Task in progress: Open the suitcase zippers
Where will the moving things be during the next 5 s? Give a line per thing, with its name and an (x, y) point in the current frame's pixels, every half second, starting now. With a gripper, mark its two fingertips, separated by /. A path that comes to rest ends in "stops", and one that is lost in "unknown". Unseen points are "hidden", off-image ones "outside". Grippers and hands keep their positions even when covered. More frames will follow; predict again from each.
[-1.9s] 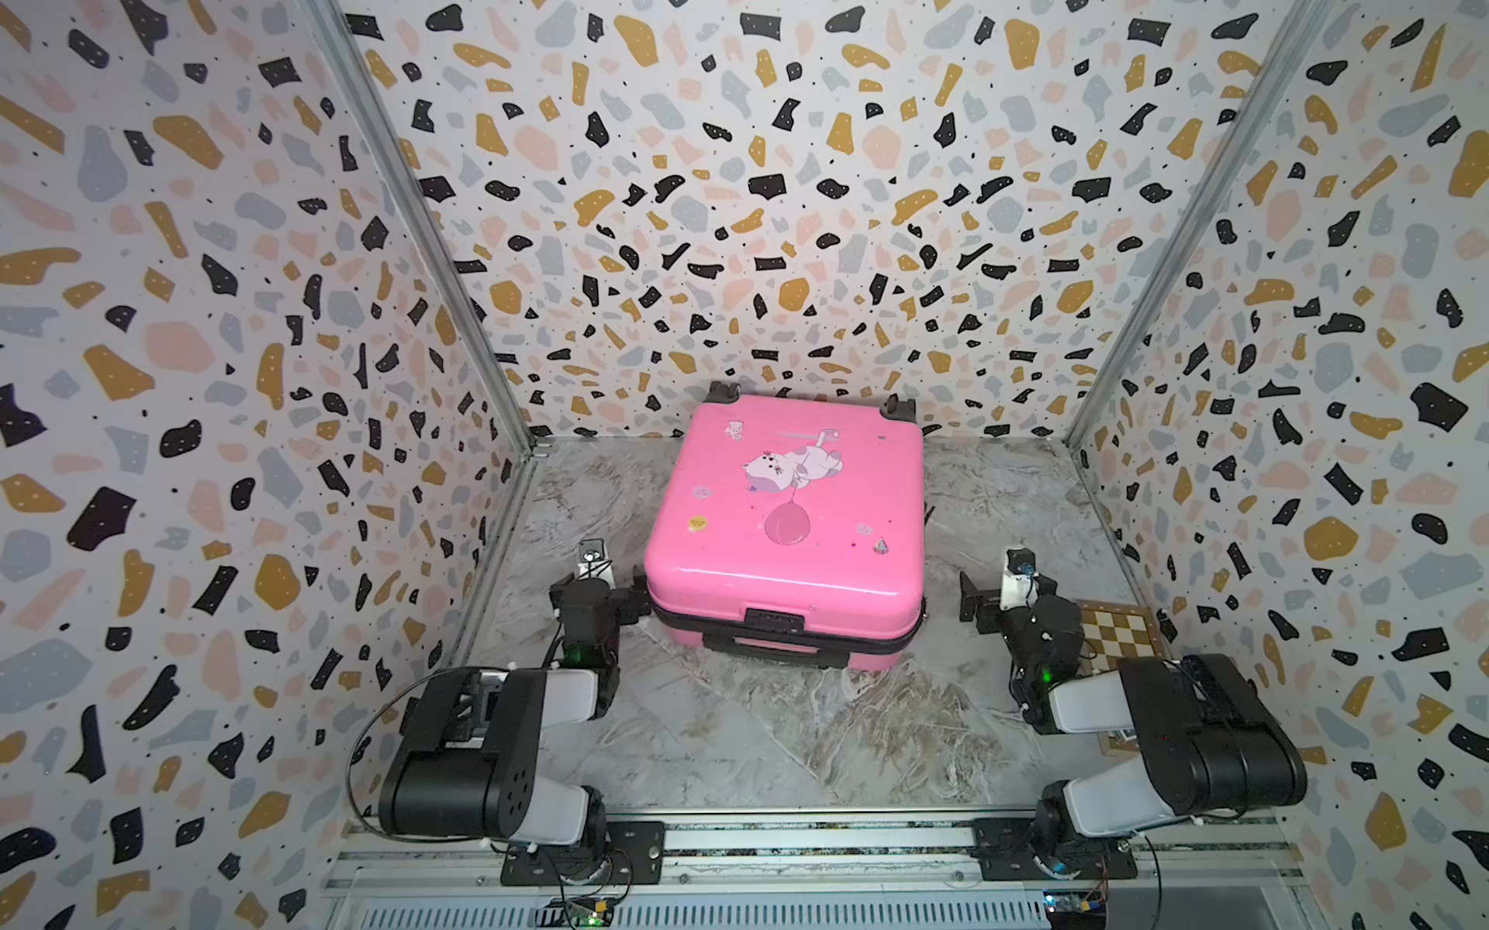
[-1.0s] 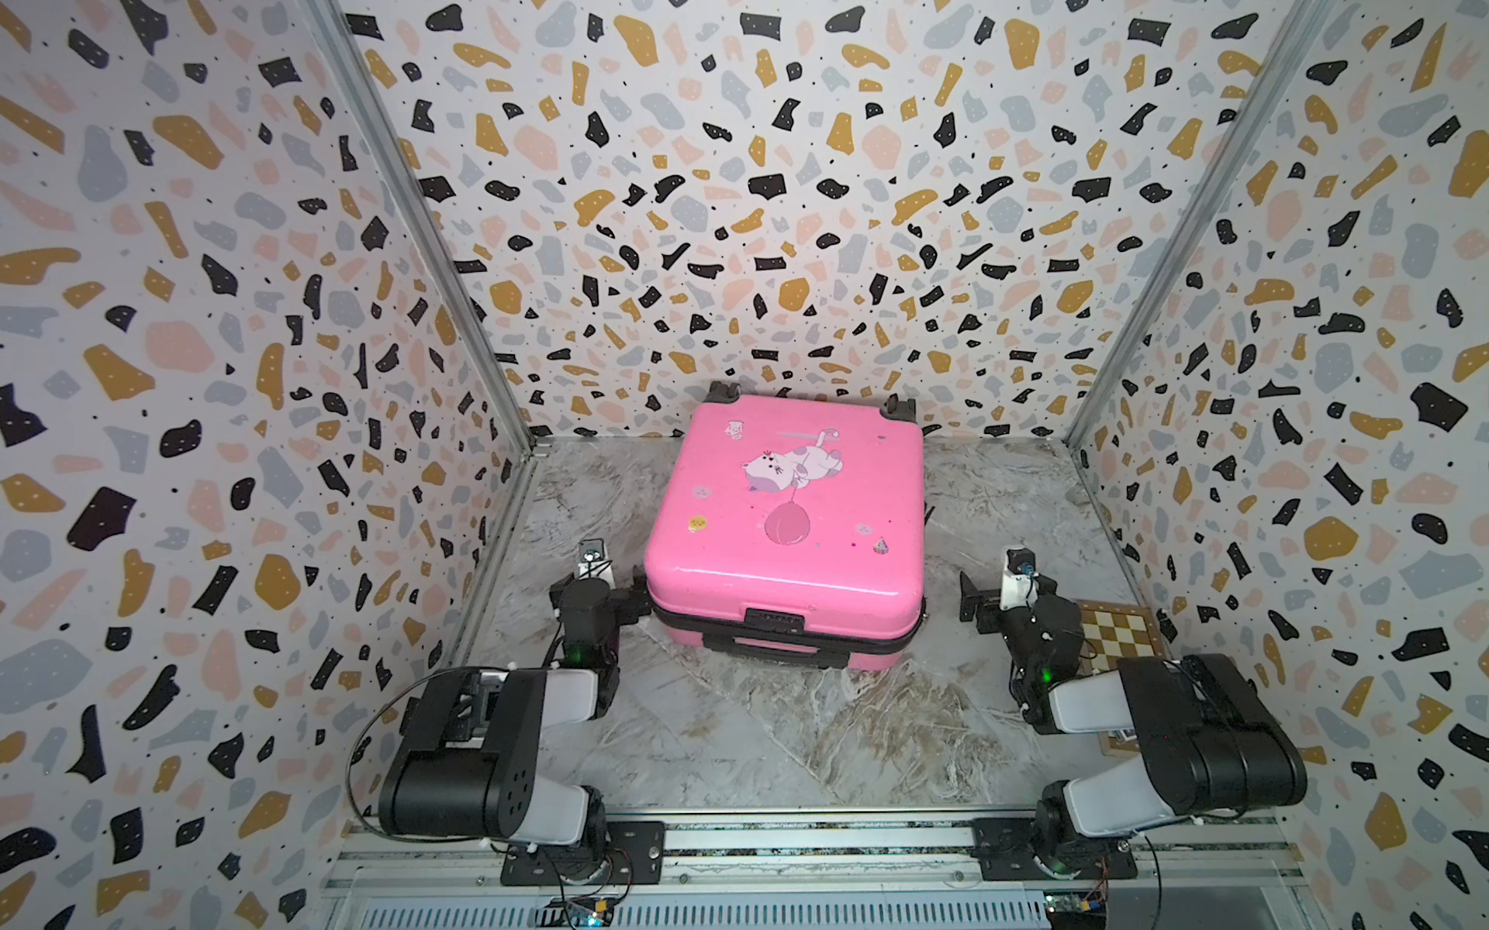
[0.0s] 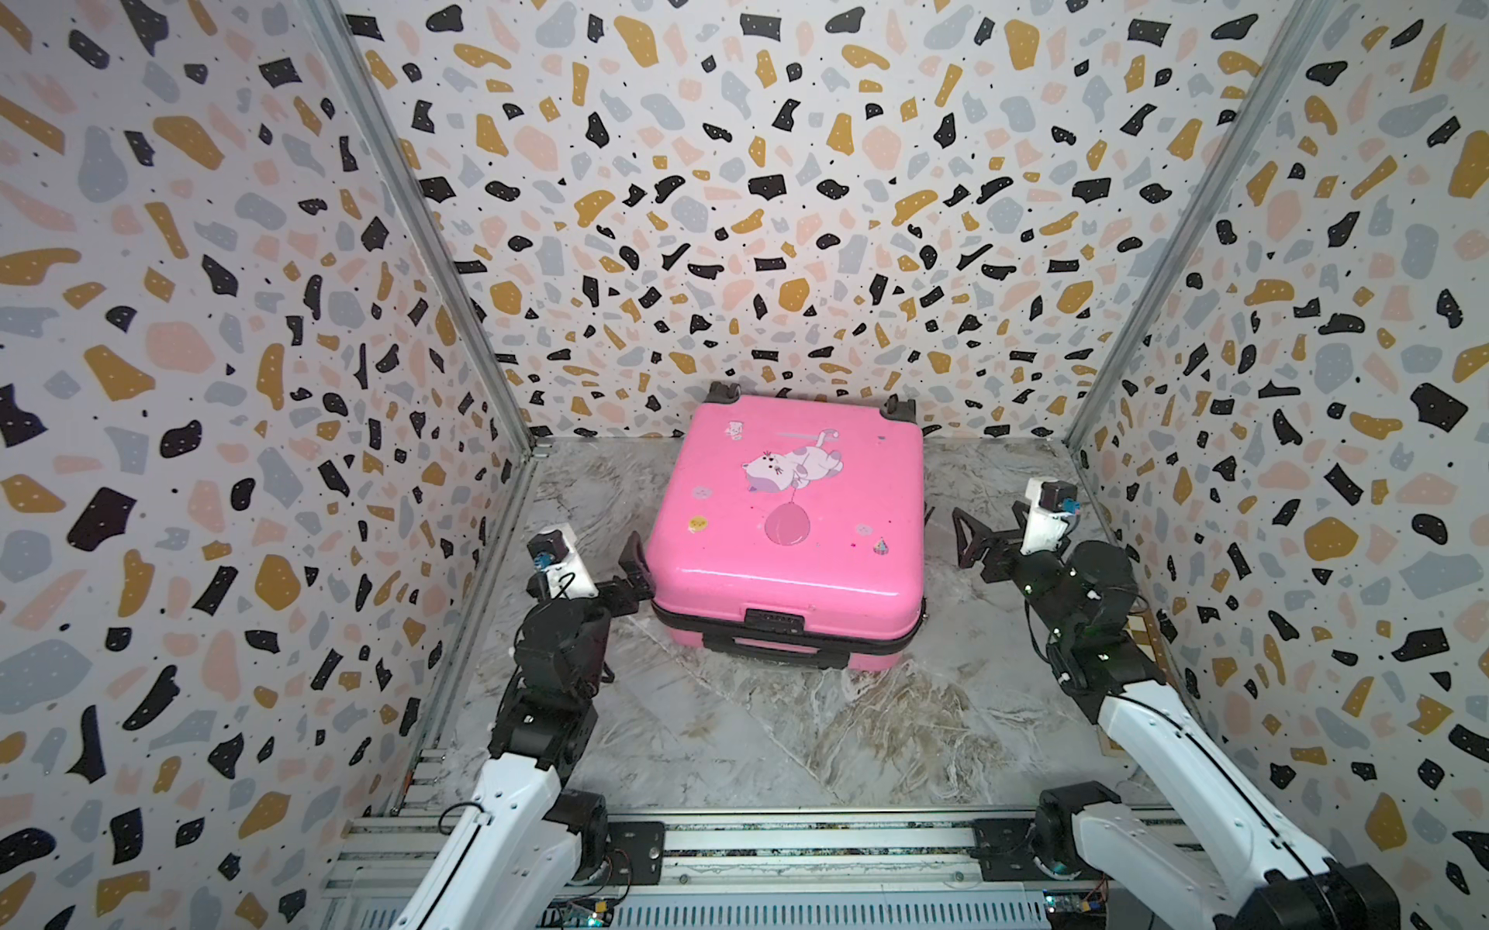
pink hard-shell suitcase: (789, 530) (789, 530) (789, 530) (789, 530) (789, 530) (765, 522) stops
robot's left gripper: (569, 549)/(634, 535) (619, 569)/(675, 564) (629, 585)/(679, 579) (658, 585)/(706, 587) (697, 589)/(749, 603) stops
robot's right gripper: (957, 510)/(1015, 505) (954, 578)/(995, 576) (857, 650)/(877, 620) (837, 636)/(868, 602) (909, 595)/(940, 585) (827, 638)/(852, 615) (821, 635)/(849, 607) (869, 637)/(905, 612) (878, 663)/(902, 644) (849, 676)/(866, 658) (830, 656)/(844, 641)

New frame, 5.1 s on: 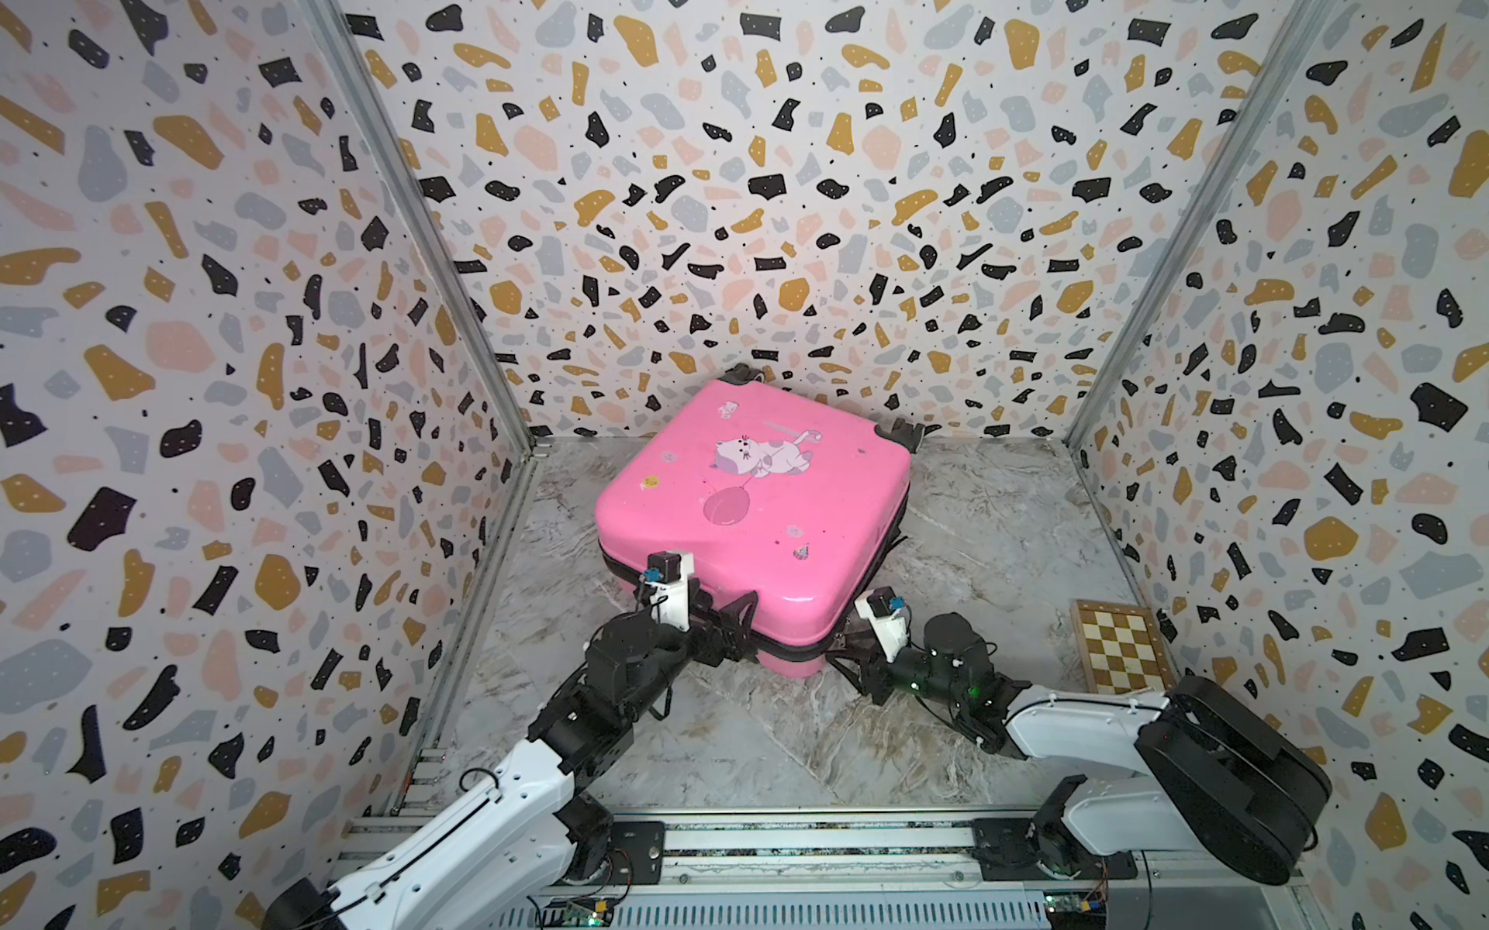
pink hard-shell suitcase: (758, 516) (758, 516) (759, 516) (763, 514) (765, 514) (777, 535) (784, 545) (791, 550) (820, 535) (860, 525) (868, 523)
robot's left gripper: (699, 582)/(755, 595) (699, 582)/(755, 595) (699, 582)/(755, 595) (709, 582)/(763, 596) (711, 581)/(765, 594) (674, 578)/(734, 588) (571, 529)/(630, 500) (637, 553)/(681, 527) (677, 577)/(721, 557) (771, 624)/(821, 621) (777, 609)/(829, 616)
robot's right gripper: (828, 652)/(842, 638) (830, 651)/(835, 645) (836, 644)/(838, 643) (834, 659)/(836, 657) (813, 669)/(815, 666) (852, 696)/(854, 694) (885, 703)/(887, 702) (875, 704)/(877, 703) (875, 663)/(878, 662) (889, 651)/(891, 650) (890, 661)/(893, 660)

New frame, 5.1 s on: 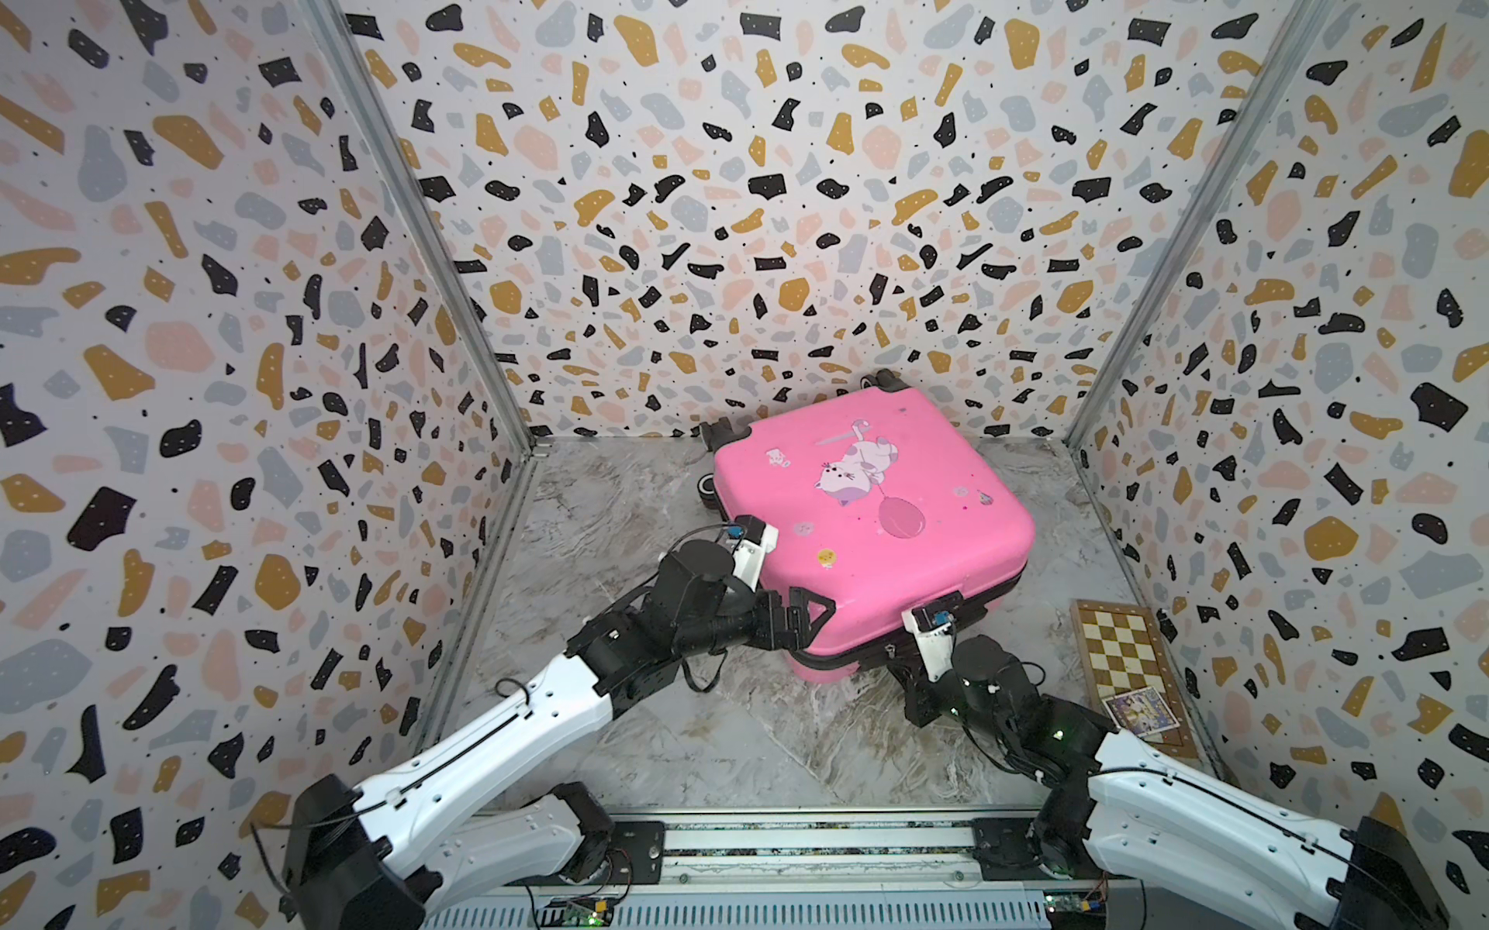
pink hard-shell suitcase: (868, 523) (876, 525) (880, 525) (883, 525) (889, 523) (897, 516) (898, 516) (898, 516) (896, 517) (892, 520) (883, 532)
robot's left gripper: (782, 601)/(834, 607) (808, 634)/(856, 634) (868, 660)/(911, 671) (792, 589)/(841, 599) (832, 622)/(880, 629) (878, 627)/(924, 633) (862, 604)/(910, 610) (708, 471)/(742, 441) (731, 472)/(751, 432) (737, 473)/(746, 448) (714, 491)/(724, 465)
robot's right gripper: (887, 665)/(889, 663) (867, 681)/(869, 680) (875, 682)/(877, 681) (890, 687)/(892, 686) (907, 678)/(909, 677) (926, 672)/(928, 671) (909, 678)/(911, 677) (905, 682)/(907, 681) (904, 683)/(906, 682) (904, 688)/(906, 687) (890, 712)/(892, 710)

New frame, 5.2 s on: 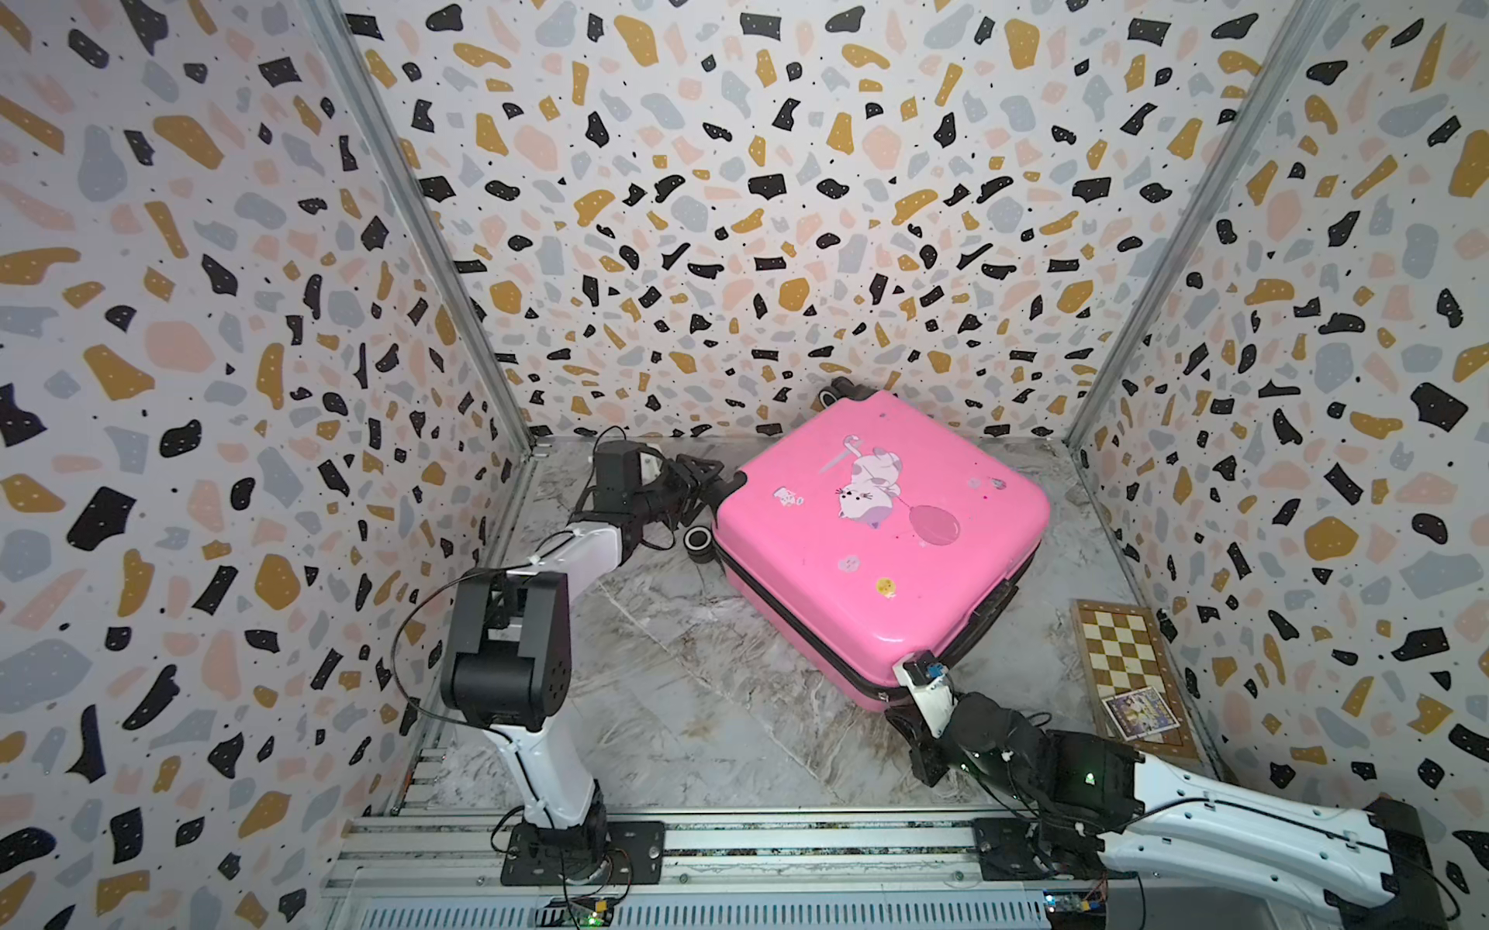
pink hard-shell suitcase: (879, 537) (856, 535) (852, 537) (844, 528) (860, 522) (879, 518) stops
robot's left gripper: (712, 494)/(722, 467) (685, 525)/(696, 498) (681, 576)/(695, 548) (718, 609)/(740, 588) (761, 610)/(784, 595) (796, 605)/(821, 591) (778, 622)/(826, 604) (686, 534)/(721, 498) (703, 496)/(720, 452) (730, 472)/(735, 438) (709, 478)/(710, 455)
robot's right gripper: (886, 715)/(888, 714) (892, 695)/(894, 694) (881, 675)/(883, 674) (887, 649)/(889, 648) (876, 652)/(878, 651) (856, 673)/(858, 672) (866, 675)/(867, 674) stops

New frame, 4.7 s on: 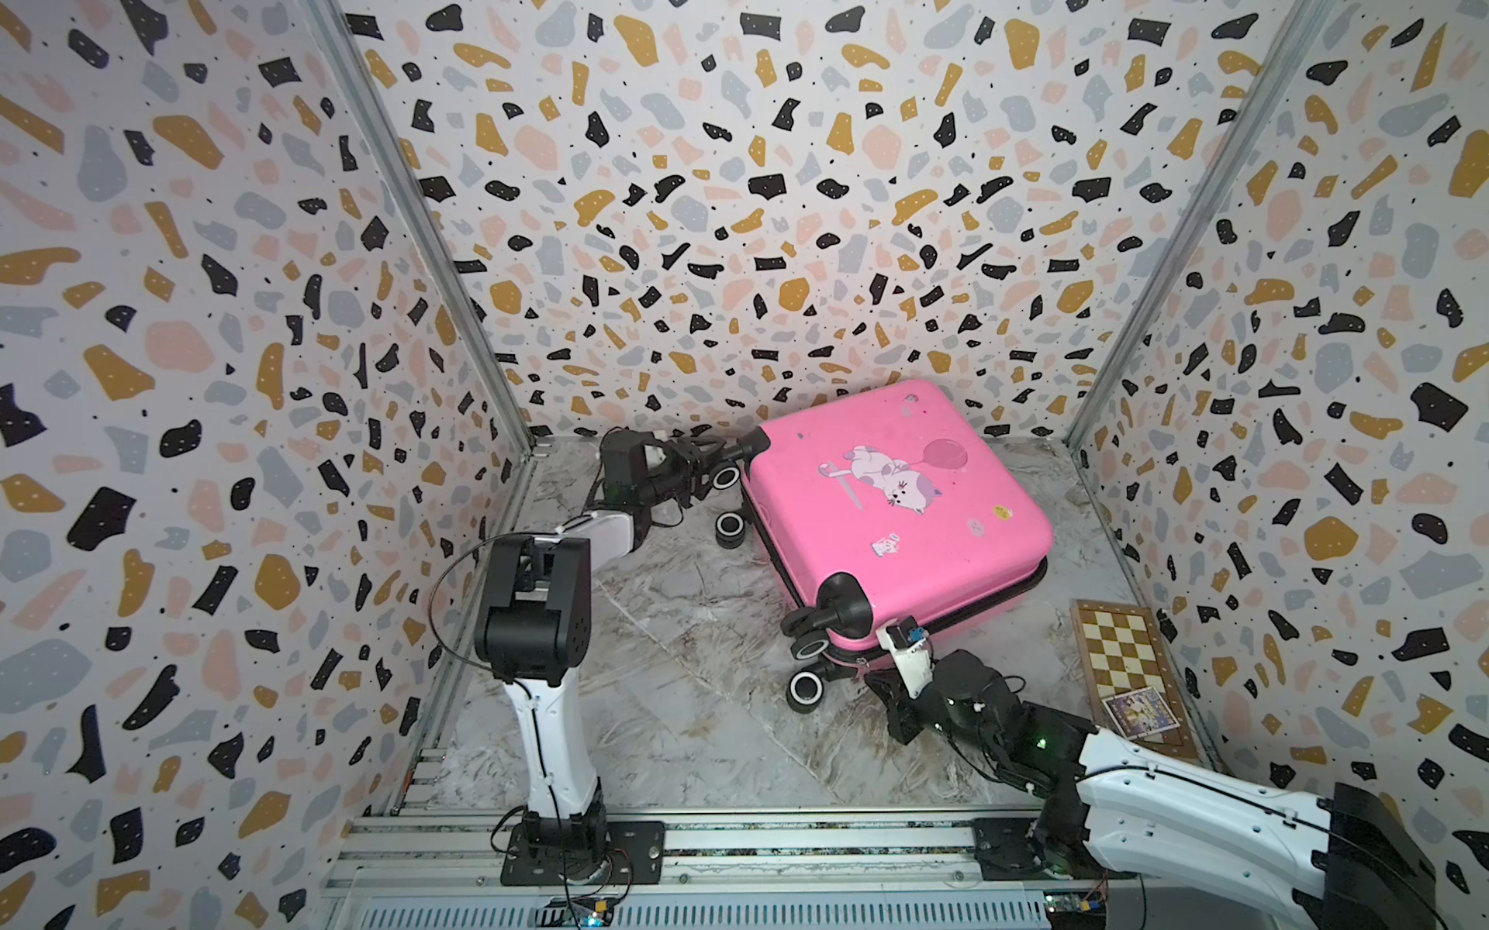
pink hard-shell suitcase: (893, 516) (864, 512) (830, 504) (823, 509) (816, 510) (807, 502) (807, 496) (833, 506) (848, 510) stops
robot's left gripper: (726, 466)/(727, 444) (690, 492)/(692, 469) (664, 533)/(664, 509) (665, 564)/(667, 539) (656, 567)/(658, 541) (654, 570)/(657, 544) (686, 590)/(696, 566) (718, 604)/(731, 583) (795, 634)/(815, 620) (723, 632)/(763, 622) (729, 613)/(750, 602)
robot's right gripper: (865, 679)/(867, 677) (877, 675)/(879, 674) (898, 635)/(900, 634) (893, 645)/(895, 644) (880, 653)/(882, 651) (873, 635)/(875, 633) (906, 603)/(908, 602) (870, 622)/(871, 620) (853, 633)/(855, 632) stops

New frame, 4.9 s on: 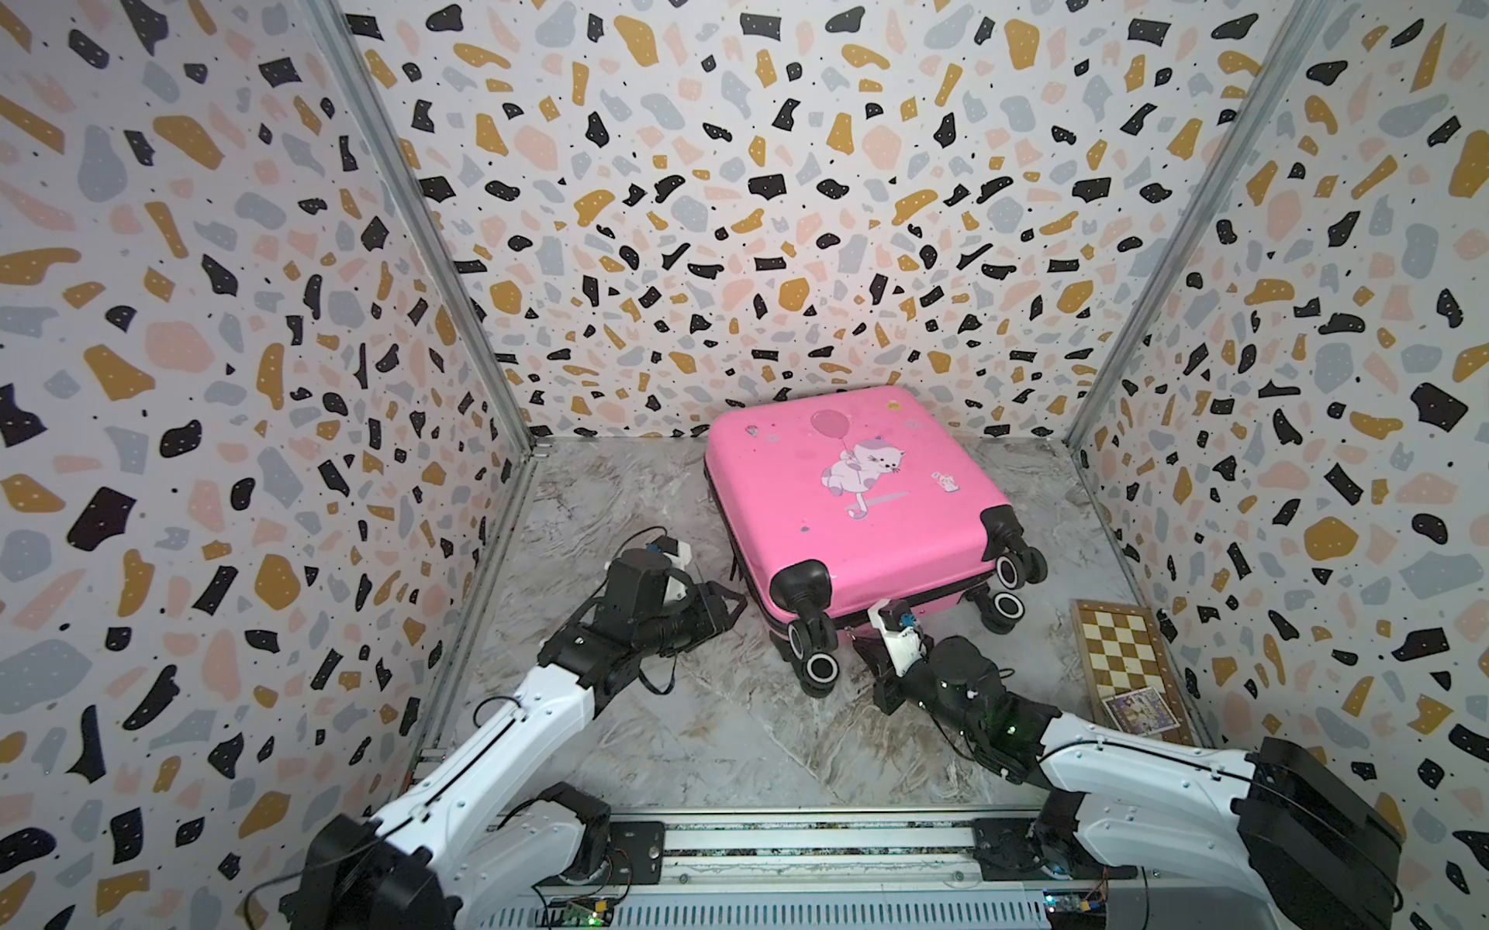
robot's left gripper: (722, 614)/(744, 601) (749, 609)/(761, 602) (752, 609)/(764, 603) (738, 592)/(750, 585) (738, 585)/(749, 579) (750, 615)/(762, 609) (765, 645)/(776, 641) (741, 631)/(754, 628) (757, 631)/(769, 629) (742, 616)/(759, 615) (687, 605)/(741, 607)
robot's right gripper: (853, 644)/(855, 642) (831, 649)/(833, 648) (804, 651)/(806, 649) (775, 635)/(776, 633) (767, 630)/(769, 629) (762, 628)/(765, 626) (768, 648)/(770, 646) (772, 662)/(774, 660) (769, 663)/(771, 661) (740, 690)/(760, 661) (789, 697)/(828, 643)

